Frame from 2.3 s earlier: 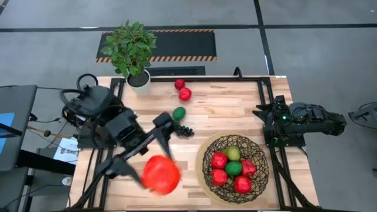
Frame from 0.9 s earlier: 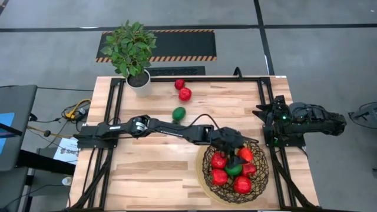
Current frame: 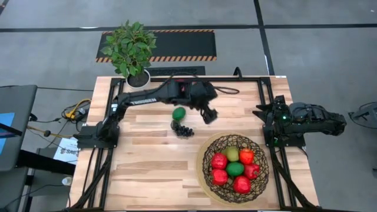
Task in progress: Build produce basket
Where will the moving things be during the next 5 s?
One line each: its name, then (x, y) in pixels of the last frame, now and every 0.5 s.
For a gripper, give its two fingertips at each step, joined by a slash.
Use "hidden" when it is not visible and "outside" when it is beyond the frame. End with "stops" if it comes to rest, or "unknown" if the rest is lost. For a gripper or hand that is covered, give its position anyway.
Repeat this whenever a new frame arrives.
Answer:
red apple: (185, 94) (185, 94) (185, 94) (184, 95) (188, 100) (200, 111) (214, 124) (196, 155) (186, 180) (204, 173) (229, 159)
robot's left gripper: (210, 100)/(218, 114) (187, 82)/(197, 92) (181, 86)/(192, 93) (177, 94)/(188, 99) (180, 98)/(189, 102) (201, 106)/(209, 112) (221, 115)/(219, 129) (206, 151)/(189, 168) (196, 178)/(175, 197) (210, 178)/(195, 198) (235, 146)/(232, 163)

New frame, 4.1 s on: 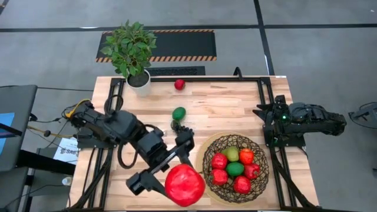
red apple: (184, 185) (209, 170) (234, 156) (244, 155) (240, 165) (238, 168) (237, 168) (237, 168) (236, 167) stops
robot's left gripper: (197, 180)/(177, 199) (214, 174)/(200, 194) (238, 147)/(236, 163) (242, 155)/(243, 165) (236, 162)/(238, 172) (234, 166)/(235, 176) (234, 165)/(236, 176) (232, 164)/(234, 175) (231, 163)/(233, 173) stops

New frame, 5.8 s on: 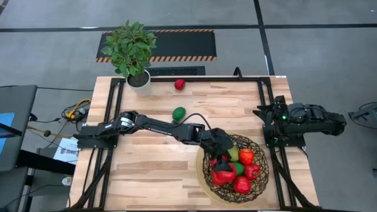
green lime: (179, 114) (179, 114) hidden hidden (179, 114) (179, 114) (178, 114) (178, 114) (193, 107) (212, 97) (222, 102)
robot's left gripper: (231, 158)/(233, 170) (238, 150)/(237, 162) (223, 129)/(224, 144) (185, 129)/(190, 145) (182, 125)/(185, 140) (181, 101)/(187, 112) (176, 107)/(182, 118) (176, 110)/(180, 118) (187, 106)/(192, 113) (207, 95)/(212, 103) (219, 100)/(222, 110)

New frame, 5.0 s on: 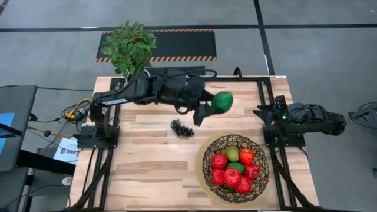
green lime: (222, 102) (225, 127) (219, 157) (231, 159) (237, 164) (232, 165) (225, 165) (219, 165) (213, 167) stops
robot's left gripper: (219, 100)/(222, 110) (225, 122)/(224, 135) (221, 153)/(215, 169) (231, 151)/(228, 166) (237, 159)/(235, 171) (232, 169)/(230, 180) (229, 174)/(227, 184) (233, 163)/(231, 177) (234, 144)/(236, 157) (201, 106)/(206, 120) (187, 82)/(195, 92)

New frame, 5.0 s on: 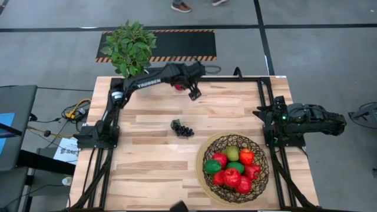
red tomato with green stem: (180, 84) (180, 84) (180, 85) (180, 86) (183, 90) (205, 93) (221, 105) (220, 136) (225, 150) (236, 146) (230, 151)
robot's left gripper: (187, 82)/(195, 92) (180, 74)/(188, 83) (177, 80)/(185, 88) (175, 84)/(182, 90) (178, 89)/(183, 93) (198, 93)/(202, 98) (220, 97)/(222, 103) (217, 141)/(206, 150) (227, 141)/(222, 153) (234, 145)/(234, 154) (226, 146)/(227, 157)

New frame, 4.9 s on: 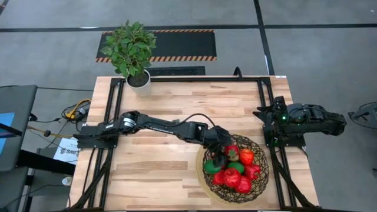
red tomato with green stem: (232, 153) (223, 147) (222, 148) (222, 148) (222, 148) (222, 148) (222, 148) (222, 148) (222, 148) hidden (222, 148)
bunch of dark grapes: (183, 129) (183, 129) (183, 129) (183, 129) (182, 128) (183, 127) (193, 125) (216, 124) (237, 138) (243, 157) (244, 169)
robot's left gripper: (227, 147)/(229, 157) (218, 137)/(222, 151) (192, 122)/(194, 137) (186, 120)/(186, 133) (182, 122)/(182, 134) (182, 126)/(182, 130) (193, 124)/(194, 127) (215, 124)/(216, 129) (241, 138)/(242, 143) (247, 157)/(248, 162) (247, 171)/(247, 175)

